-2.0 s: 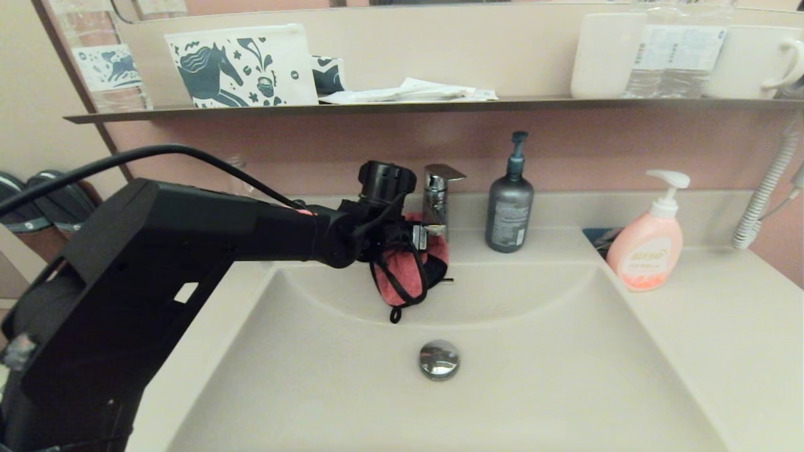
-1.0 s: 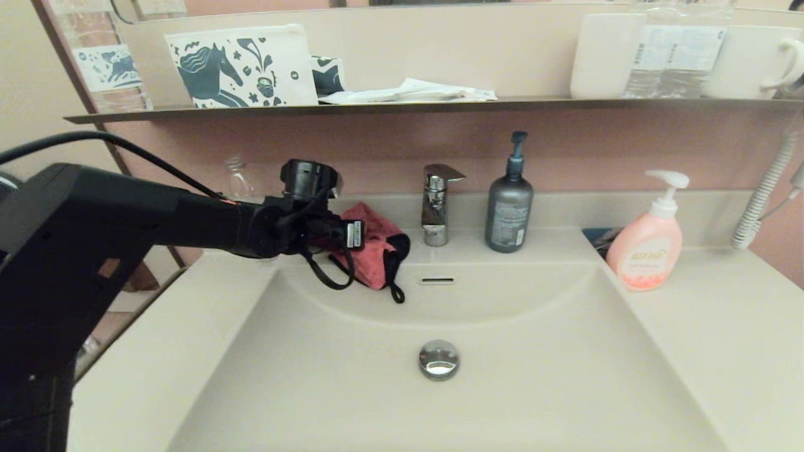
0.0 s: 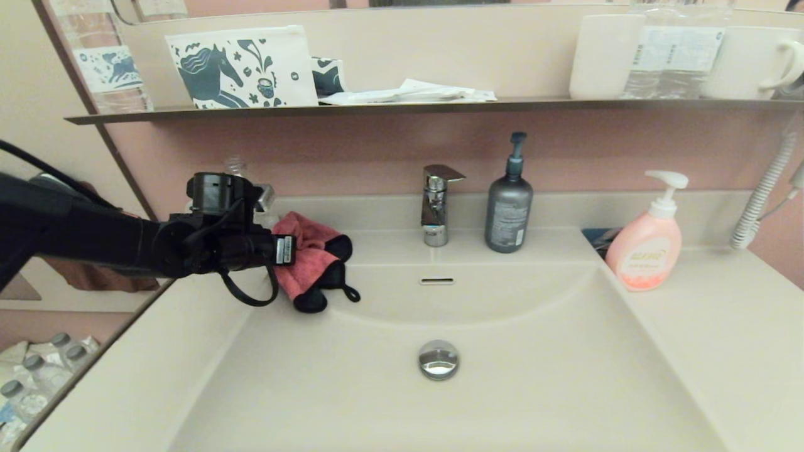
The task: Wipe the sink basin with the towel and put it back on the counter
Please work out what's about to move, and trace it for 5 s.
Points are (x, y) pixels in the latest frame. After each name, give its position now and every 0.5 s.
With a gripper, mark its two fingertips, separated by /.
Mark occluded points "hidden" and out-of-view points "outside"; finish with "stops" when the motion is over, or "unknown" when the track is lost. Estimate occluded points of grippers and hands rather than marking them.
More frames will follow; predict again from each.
red towel with black trim: (310, 260) (279, 279) (239, 300) (151, 324) (149, 338) (152, 352) (156, 364) (169, 363) (178, 363) stops
robot's left gripper: (285, 257)/(288, 257) (264, 275)/(267, 275) (211, 284)/(214, 284) (137, 290)/(141, 291) (108, 298)/(112, 299) (124, 333)/(128, 333) (165, 336)/(168, 336) (199, 330)/(201, 331) (204, 325)/(230, 327) (174, 310)/(224, 318) (183, 306)/(215, 308)

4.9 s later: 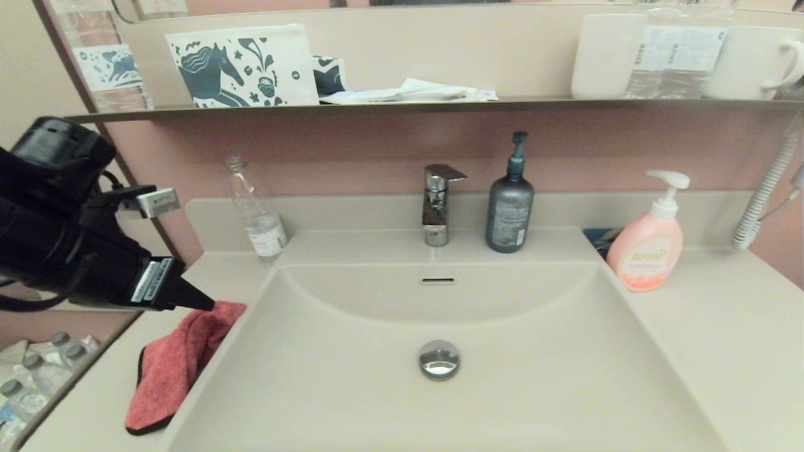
robot's left gripper: (177, 307)/(213, 310) (235, 296)/(237, 296) (237, 298)/(238, 298) (83, 309)/(85, 309) outside outside outside outside outside stops

